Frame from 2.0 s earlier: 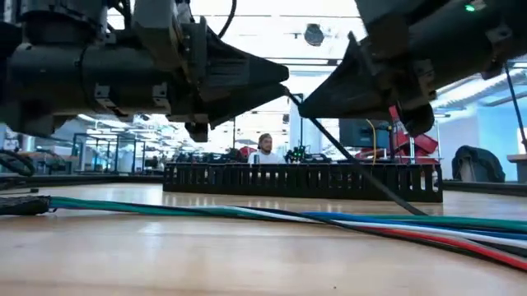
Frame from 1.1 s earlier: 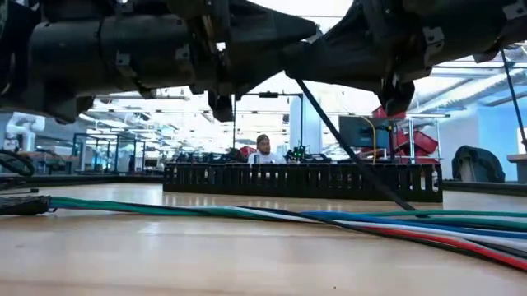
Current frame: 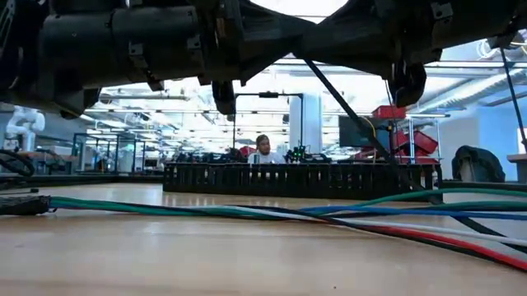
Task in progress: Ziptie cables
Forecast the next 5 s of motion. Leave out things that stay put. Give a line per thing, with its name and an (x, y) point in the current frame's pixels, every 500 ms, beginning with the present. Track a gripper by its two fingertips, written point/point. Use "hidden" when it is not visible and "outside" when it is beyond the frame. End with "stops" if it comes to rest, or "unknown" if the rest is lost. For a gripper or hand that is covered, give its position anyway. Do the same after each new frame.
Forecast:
black zip tie: (387, 158) (387, 155) (348, 145) (275, 137) (265, 117) (259, 113) (252, 107) (249, 105) (252, 81) (242, 59) (208, 59)
left gripper: (319, 28)/(308, 44) (315, 26)/(306, 40) (302, 27)/(296, 38) (254, 7)/(249, 12) outside outside outside outside outside outside outside
right gripper: (295, 53)/(298, 48) (292, 50)/(295, 45) (289, 55)/(284, 45) (282, 37)/(271, 13) (234, 25)/(226, 10) outside outside outside outside outside outside

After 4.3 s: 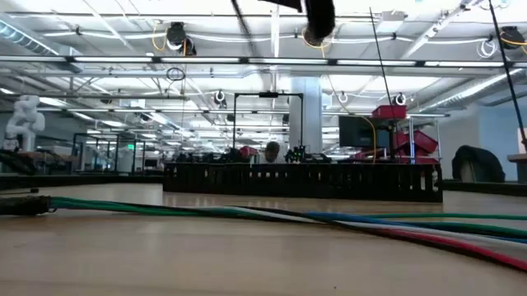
black zip tie: (255, 59) (222, 59) (165, 91) (59, 59) (18, 26) (19, 43) (16, 59) (40, 103) (82, 164) (142, 181) (169, 220)
multicolored cable bundle: (268, 215) (268, 215) (268, 215) (268, 215) (268, 215) (268, 214) (268, 213) (292, 197) (333, 173) (348, 152) (342, 150)
left gripper: outside outside outside outside outside outside (62, 27)/(58, 32) (82, 55)/(78, 60) (116, 102)/(112, 107) (161, 129)/(158, 136) (197, 192)/(194, 199)
right gripper: outside outside outside (236, 76)/(219, 56) (142, 123)/(157, 117) (86, 171)/(115, 173) (99, 199)/(114, 197) (155, 195)/(161, 191) (242, 169)/(241, 164) (276, 147)/(271, 141) (290, 151)/(282, 141)

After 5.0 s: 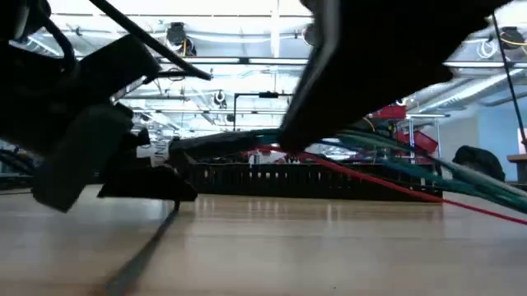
black zip tie: (169, 220) (206, 215) (220, 214) (230, 213) (233, 212) (240, 212) (265, 221) (284, 229) (285, 229) (285, 229) (282, 209)
multicolored cable bundle: (342, 150) (317, 212) (317, 205) (315, 209) (313, 219) (313, 219) (313, 219) (313, 219) (313, 219) (313, 219) (318, 211)
left gripper: (197, 192)/(194, 199) (239, 155)/(235, 162) (247, 152)/(243, 160) (253, 152)/(250, 159) (255, 153)/(252, 160) (259, 152)/(256, 160) (262, 152)/(258, 160) (263, 152)/(260, 160) (264, 152)/(261, 160) (265, 153)/(262, 160) (279, 130)/(275, 137)
right gripper: (290, 151)/(282, 141) (303, 227)/(290, 214) (273, 214)/(262, 205) (247, 205)/(240, 199) outside outside outside outside outside outside outside

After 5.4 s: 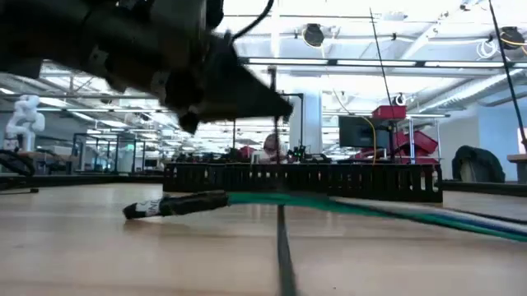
black zip tie: (280, 189) (289, 184) (290, 187) (278, 201) (267, 216) (273, 226) (292, 233) (309, 236) (319, 234) (330, 234) (342, 235)
multicolored cable bundle: (323, 203) (314, 200) (304, 202) (294, 210) (283, 219) (278, 222) stops
left gripper: (292, 107)/(289, 114) (300, 92)/(296, 101) (299, 93)/(295, 102) (286, 116)/(282, 125) (273, 140)/(270, 148) (267, 152)/(264, 160) (266, 158)/(263, 165) (277, 173)/(274, 181) (301, 187)/(297, 196) (309, 181)/(306, 190) (309, 177)/(306, 186)
right gripper: outside outside (386, 59)/(390, 61) (404, 66)/(392, 87) (423, 73)/(394, 113) (443, 89)/(402, 127) (465, 110)/(413, 134) (478, 123)/(420, 138) outside outside outside

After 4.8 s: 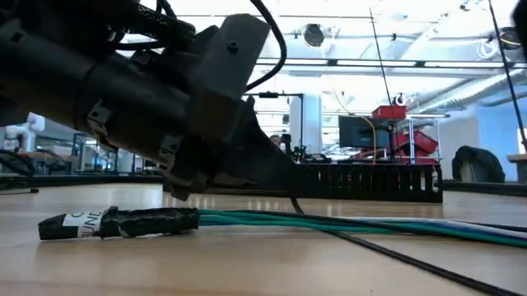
black zip tie: (342, 234) (342, 235) (341, 235) (344, 234) (347, 233) (350, 231) (340, 233) (336, 233) (337, 233) (337, 233) (347, 220)
multicolored cable bundle: (278, 222) (281, 221) (282, 220) (291, 219) (302, 217) (313, 215) (282, 219) (273, 220) (278, 219) (282, 218) (287, 218)
left gripper: (308, 178)/(305, 187) (311, 176)/(307, 185) (314, 176)/(311, 185) (317, 173)/(313, 182) (319, 170)/(316, 179) (322, 167)/(319, 176) (323, 170)/(319, 179) (323, 171)/(320, 181) (325, 172)/(321, 182) (326, 173)/(323, 182) (327, 165)/(323, 175)

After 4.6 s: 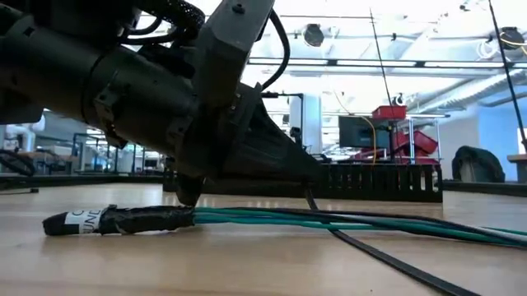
black zip tie: (338, 233) (350, 217) (362, 201) (375, 185) (338, 174) (321, 166) (320, 165) (315, 160) (303, 148) (306, 151) (317, 153)
multicolored cable bundle: (283, 218) (288, 218) (293, 218) (298, 218) stops
left gripper: (326, 173)/(323, 183) (327, 164)/(323, 173) (328, 155)/(324, 163) (329, 146)/(324, 154) (315, 131)/(311, 139) (315, 132)/(311, 140) (314, 131)/(311, 139) (313, 129)/(310, 137) (316, 127)/(313, 136) (320, 127)/(316, 136) (322, 128)/(319, 138)
right gripper: outside outside outside (329, 105)/(340, 118) (321, 139)/(328, 147) (299, 131)/(305, 141) (296, 135)/(302, 146) (291, 126)/(297, 138) (280, 84)/(286, 95) (284, 98)/(291, 108) (297, 114)/(303, 127)

